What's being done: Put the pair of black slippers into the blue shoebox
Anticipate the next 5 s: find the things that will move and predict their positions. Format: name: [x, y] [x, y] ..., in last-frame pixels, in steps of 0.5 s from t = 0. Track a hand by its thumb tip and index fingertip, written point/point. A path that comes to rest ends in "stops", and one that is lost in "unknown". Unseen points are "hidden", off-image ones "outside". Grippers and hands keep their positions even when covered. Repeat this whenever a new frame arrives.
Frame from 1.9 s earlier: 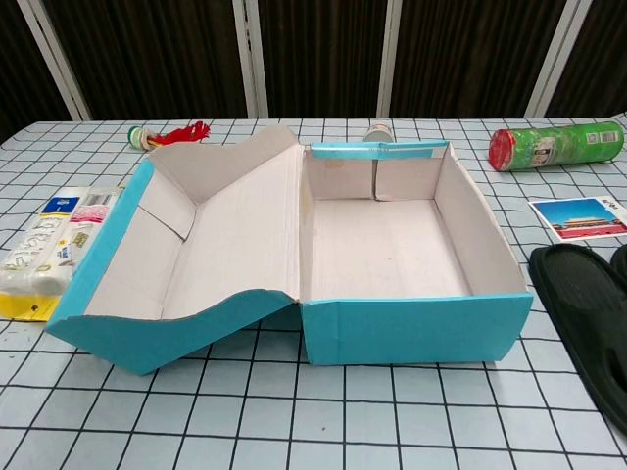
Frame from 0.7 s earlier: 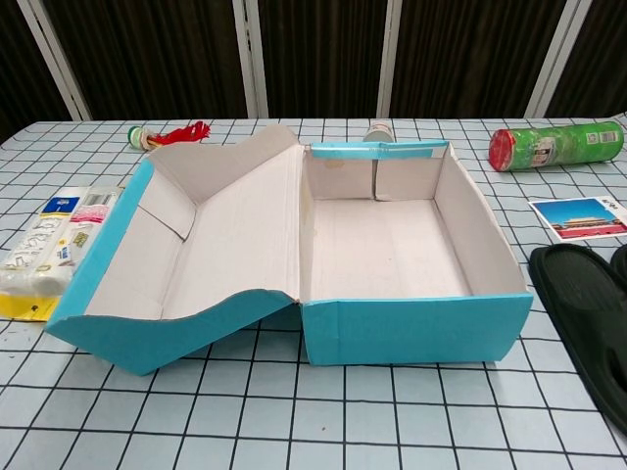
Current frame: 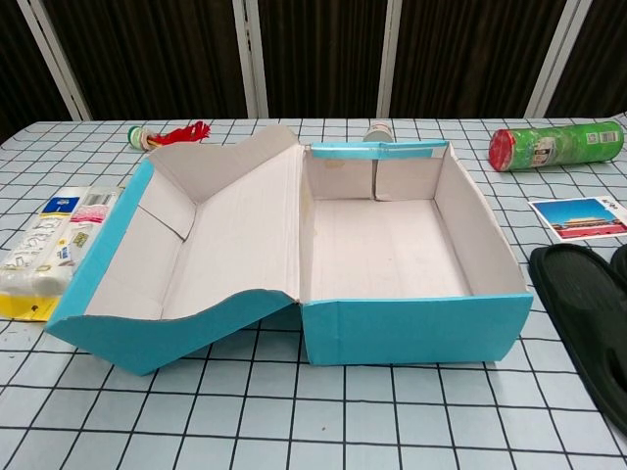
black slipper: [600, 331] [600, 331] [600, 328] [600, 328] [594, 331] [593, 328] [603, 273] [616, 221] [594, 191] [529, 117] [459, 68]
right robot hand: outside outside [625, 343]/[590, 283] [625, 348]/[602, 291] [625, 348]/[600, 300] [625, 343]/[601, 299] [625, 282]/[617, 244] [625, 245]/[625, 211] [593, 149]/[549, 127] [575, 78]/[540, 83] [507, 33]/[481, 63]

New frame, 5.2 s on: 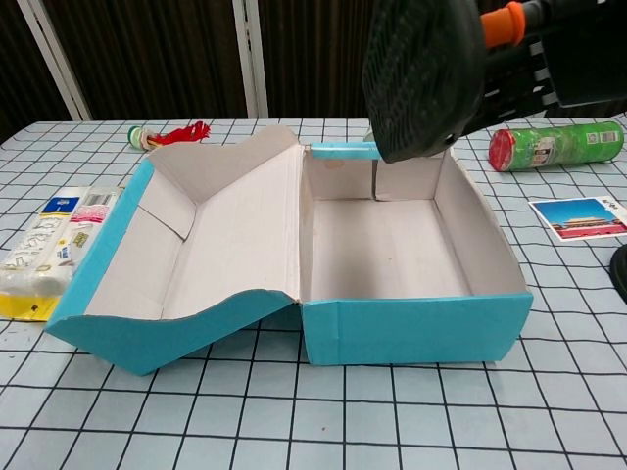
black slipper: [427, 67] [398, 129] [381, 157] [382, 183] [377, 205] [374, 218] [381, 225] [385, 230] [383, 236] [386, 240] [387, 243]
blue shoebox: [296, 249] [296, 249] [296, 249] [296, 249] [296, 249] [300, 245] [304, 243] [308, 241] [311, 242] [314, 244] [312, 249]
right robot hand: [470, 33]/[446, 69] [423, 108]/[407, 103] [399, 140]/[390, 125] [398, 168]/[392, 149] [390, 192]/[389, 166] [382, 211]/[384, 179] [387, 231]/[393, 190] [386, 251]/[397, 202] [383, 275]/[396, 216] [384, 293]/[396, 226] [385, 302]/[397, 230]

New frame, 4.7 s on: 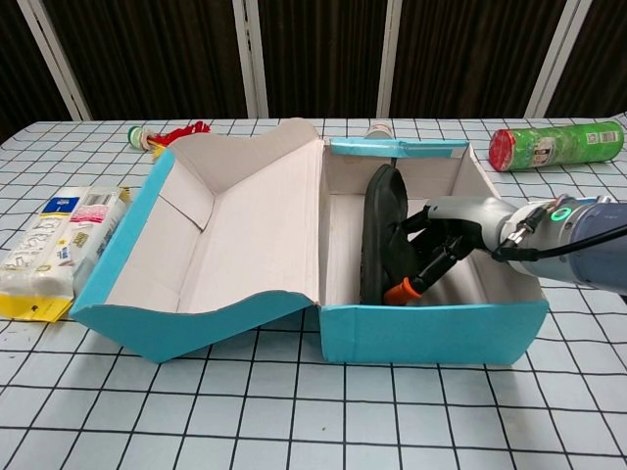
black slipper: [388, 242] [387, 245] [384, 247] [373, 246] [367, 240] [373, 231] [383, 218] [372, 231] [367, 233] stops
blue shoebox: [315, 245] [310, 252] [306, 259] [305, 260] [310, 256] [316, 249] [325, 239] [319, 241] [310, 243] stops
right robot hand: [384, 299]/[397, 229] [386, 304]/[397, 231] [386, 306]/[395, 232] [377, 298]/[388, 224] [370, 279]/[388, 212] [376, 265]/[397, 202] [386, 246]/[412, 192] [370, 270]/[402, 194] [375, 273]/[394, 196] [397, 250]/[402, 176] [535, 183]/[524, 101]

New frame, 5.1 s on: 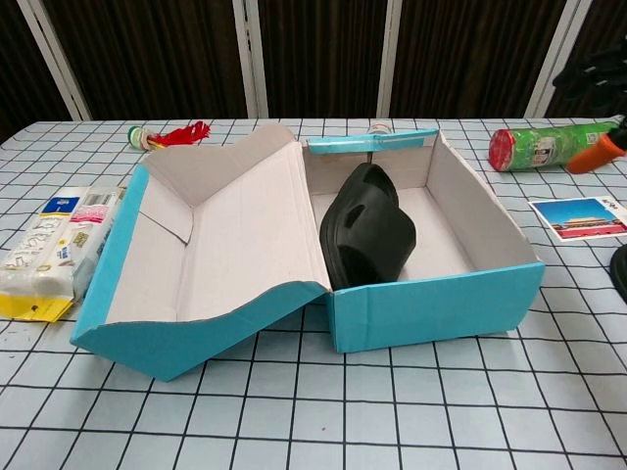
robot's right hand: [559, 122] outside outside outside outside outside outside outside outside outside outside

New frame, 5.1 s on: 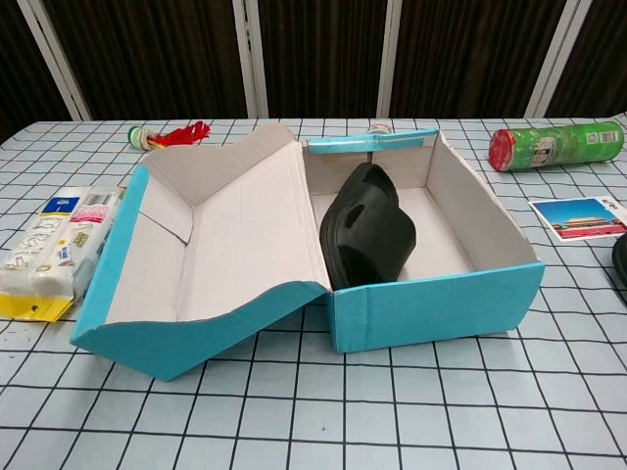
black slipper: [366, 233] [366, 233] [366, 233] [366, 233] [366, 233] [366, 233] [366, 233] [366, 233] [366, 233] [363, 238] [359, 243]
black slipper: [624, 261] [624, 244] [619, 186] [546, 152] [477, 142] [447, 139] [446, 161] [433, 163] [429, 184] [416, 201] [415, 214]
right robot hand: outside outside outside [561, 101]/[534, 65] [506, 109]/[490, 70] [475, 116]/[466, 74] [471, 140]/[460, 96] [458, 143]/[452, 99] [454, 163]/[446, 118] [439, 180]/[432, 137] [433, 200]/[424, 156]

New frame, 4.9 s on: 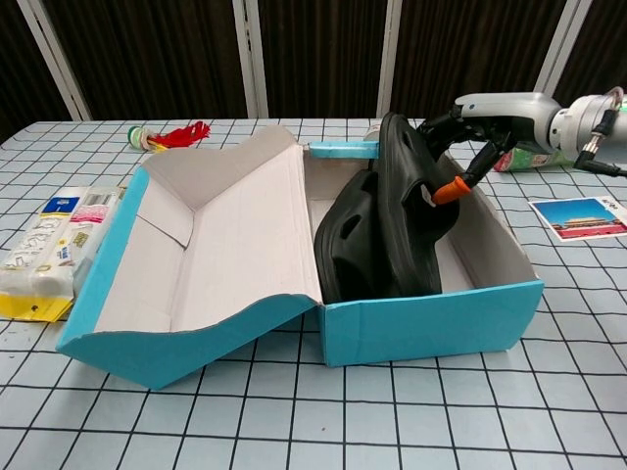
black slipper: [360, 244] [355, 241] [350, 242] [345, 244] [340, 247] [338, 247] [337, 249] [336, 250] [338, 250] [340, 252] [348, 265]
black slipper: [414, 214] [417, 212] [415, 214] [411, 216] [409, 212] [407, 207] [404, 211] [401, 218] [403, 229] [410, 240] [420, 258]
blue shoebox: [305, 252] [301, 250] [296, 251] [290, 253] [285, 255] [284, 254] [283, 255] [282, 256] [283, 254] [284, 255] [288, 272]
right robot hand: [433, 199]/[424, 155] [432, 206]/[424, 160] [430, 208]/[421, 161] [429, 210]/[418, 163] [428, 201]/[418, 153] [426, 192]/[419, 143] [424, 195]/[417, 146] [420, 204]/[413, 155] [420, 222]/[412, 172] [425, 243]/[417, 188] [432, 265]/[421, 204]

